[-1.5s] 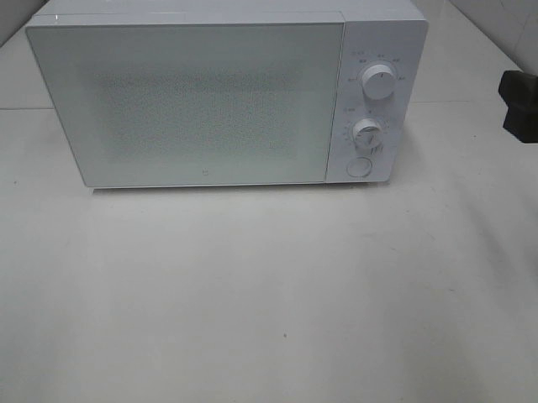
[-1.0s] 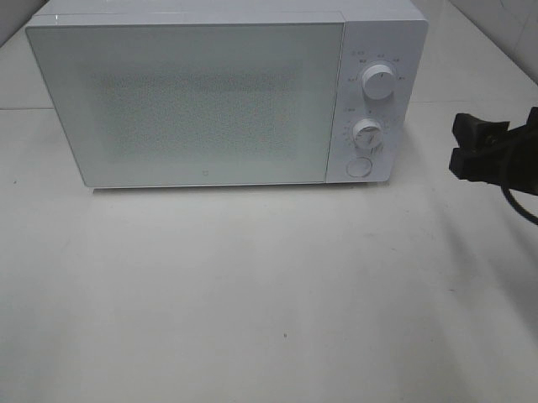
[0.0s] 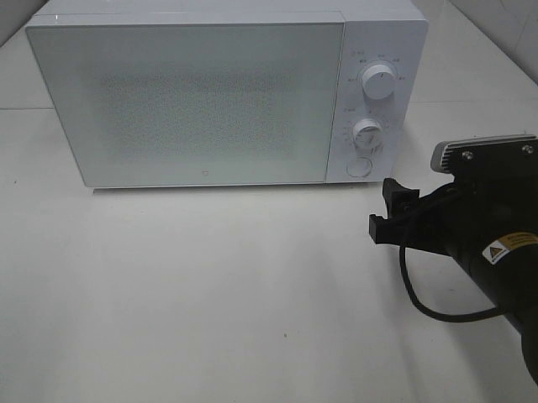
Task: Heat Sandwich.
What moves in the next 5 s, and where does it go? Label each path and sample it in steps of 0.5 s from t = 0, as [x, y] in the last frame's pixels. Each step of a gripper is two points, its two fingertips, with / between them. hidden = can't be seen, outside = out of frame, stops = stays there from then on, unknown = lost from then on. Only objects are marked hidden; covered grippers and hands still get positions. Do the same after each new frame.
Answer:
right gripper: [385, 184]/[390, 181] [395, 181]/[399, 177] [405, 177]/[409, 173] [412, 176]/[414, 171] [403, 182]/[406, 176] [395, 188]/[397, 182] [366, 182]/[368, 176] [362, 174]/[364, 169] [358, 170]/[359, 165] stops

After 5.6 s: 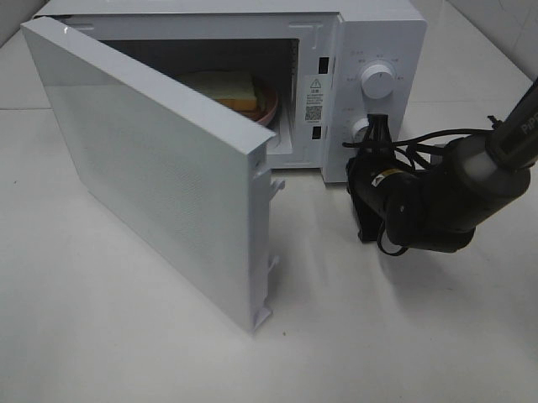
white microwave door: [153, 170] [133, 183] [113, 197] [109, 200] stops
right gripper: [356, 167]/[357, 162] [355, 168]/[357, 163] [354, 169]/[356, 164] [362, 173]/[363, 168] [368, 171]/[370, 166] [368, 157]/[371, 152] [362, 164]/[366, 159] [397, 176]/[401, 171] [413, 217]/[417, 211] [413, 219]/[416, 206] [415, 248]/[418, 176]

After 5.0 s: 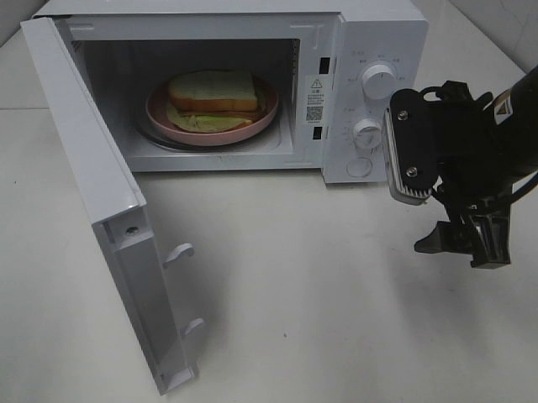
right gripper: [415, 248]/[418, 176] [375, 223]/[379, 155] [334, 198]/[339, 134] [295, 182]/[301, 122] [257, 171]/[263, 116] [230, 162]/[234, 110] [219, 154]/[223, 106] [216, 160]/[220, 113] [218, 146]/[219, 131] [218, 141]/[219, 133] [223, 141]/[224, 133]

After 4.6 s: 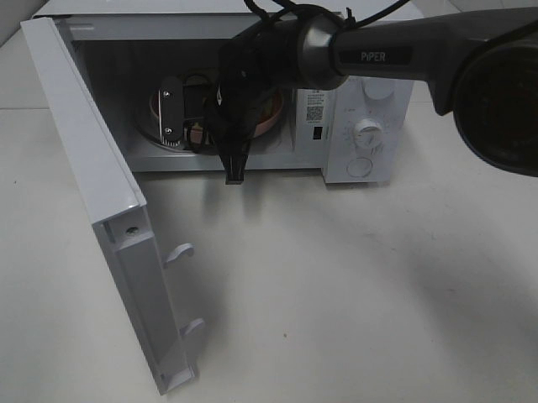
pink plate: [216, 109] [219, 110] [217, 117] [216, 129] [215, 137] [235, 145] [274, 167] [329, 185] [406, 194] [466, 178] [526, 170]
sandwich: [219, 99] [222, 100] [221, 107] [218, 118] [218, 126] [237, 133] [278, 154] [336, 170] [415, 178] [472, 165] [527, 157]
right gripper: [218, 140]/[219, 133] [225, 141]/[226, 133] [233, 147]/[232, 140] [249, 157]/[247, 149] [265, 164]/[263, 156] [295, 171]/[294, 162] [334, 205]/[334, 195] [374, 244]/[387, 229] [445, 259]/[462, 244] [485, 240]/[502, 226] [529, 229]/[532, 215]

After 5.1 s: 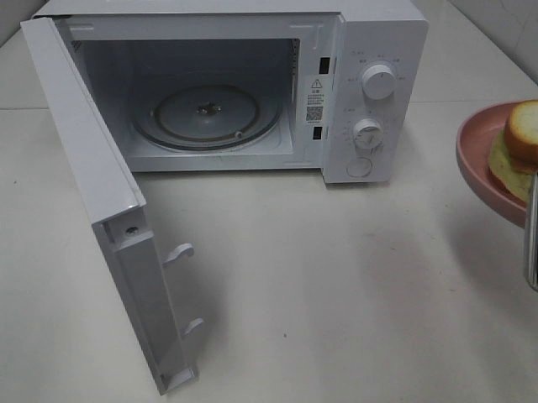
pink plate: [536, 168] [536, 139] [536, 168] hidden hidden hidden hidden hidden hidden [536, 250] [536, 250]
sandwich: [536, 155] [536, 126] [536, 156] hidden hidden hidden hidden hidden hidden hidden hidden
right gripper: [536, 227]/[536, 213] outside outside outside outside [536, 239]/[536, 231] [536, 264]/[536, 256] [535, 274]/[536, 265] [530, 287]/[535, 259] [515, 274]/[525, 234] [501, 256]/[509, 213]

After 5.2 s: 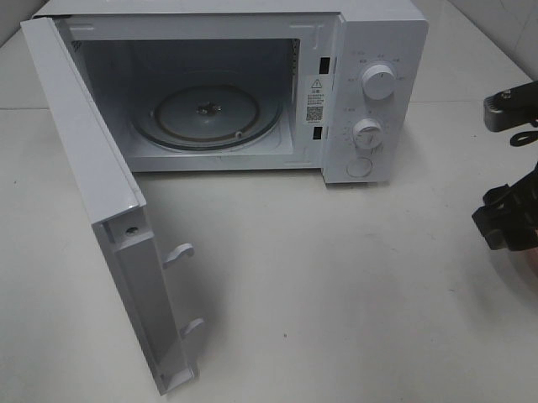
right gripper: [493, 248]/[501, 204] [533, 233]/[536, 192] outside outside outside outside outside outside outside outside outside

